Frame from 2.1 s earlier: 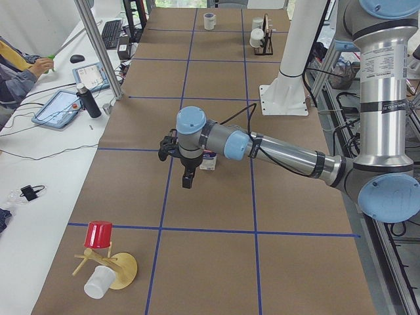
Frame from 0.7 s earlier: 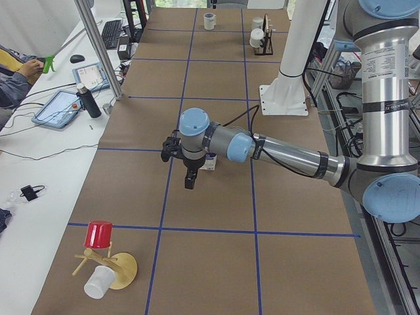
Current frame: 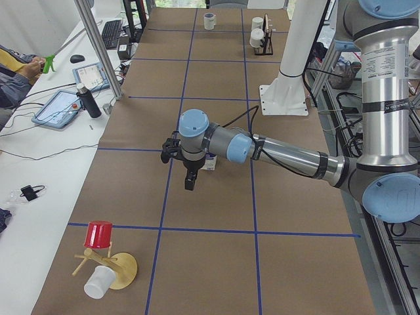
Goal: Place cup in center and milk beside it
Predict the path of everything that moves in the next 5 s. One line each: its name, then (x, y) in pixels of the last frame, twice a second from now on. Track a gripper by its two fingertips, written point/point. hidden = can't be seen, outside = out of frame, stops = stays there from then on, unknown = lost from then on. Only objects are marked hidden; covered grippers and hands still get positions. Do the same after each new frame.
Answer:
white mug: (209, 22) (209, 22) (209, 22) (209, 22) (209, 22) (206, 23) (194, 24) (190, 49) (186, 74) (182, 87) (181, 91)
left gripper: (189, 190)/(190, 186) (189, 189)/(190, 185) (190, 189)/(190, 185) (190, 189)/(190, 185) (190, 189)/(191, 185) (190, 188)/(191, 184) (192, 185)/(192, 182) (192, 186)/(192, 182) (192, 186)/(192, 183) (192, 186)/(193, 183) (196, 178)/(197, 174)
right gripper: outside (207, 10)/(207, 9) (207, 13)/(207, 12) (207, 17)/(207, 15) (207, 18)/(207, 16) (205, 18)/(205, 17) (193, 18)/(193, 17) (189, 43)/(189, 41) (184, 68)/(184, 66) (181, 81)/(181, 79) (182, 82)/(182, 80)

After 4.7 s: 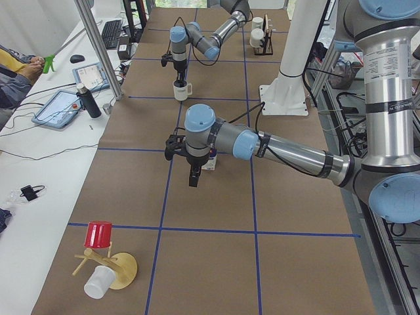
blue and white milk carton: (207, 152) (207, 152) (207, 152) (207, 152) (207, 152) (207, 152) (207, 152) (207, 150) (207, 138) (199, 115) (192, 93)
left gripper: (193, 186)/(194, 183) (199, 171)/(200, 168) (205, 157)/(206, 153) (210, 144)/(211, 140) (210, 144)/(211, 140) (209, 146)/(210, 142) (208, 148)/(208, 143) (207, 146)/(208, 142) (205, 131)/(206, 127) (198, 109)/(198, 105) (190, 86)/(190, 83)
right gripper: (180, 85)/(180, 83) (183, 79)/(183, 77) (185, 73)/(185, 71) (188, 66)/(188, 63) (198, 47)/(199, 45) (204, 38)/(205, 36) (211, 29)/(211, 27) (213, 27)/(213, 25) stops

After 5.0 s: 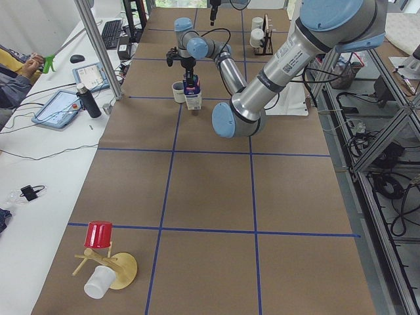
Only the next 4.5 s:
left gripper: (190, 86)/(190, 83) (189, 85)/(190, 82) (188, 84)/(189, 81) (187, 90)/(188, 86) (180, 140)/(185, 133) (179, 164)/(184, 157) (181, 172)/(184, 166) (181, 170)/(183, 166) (181, 169)/(182, 165) (187, 174)/(187, 171)
right gripper: (212, 26)/(213, 24) (212, 26)/(212, 24) (212, 26)/(212, 24) (211, 24)/(212, 22) (210, 16)/(210, 14) stops

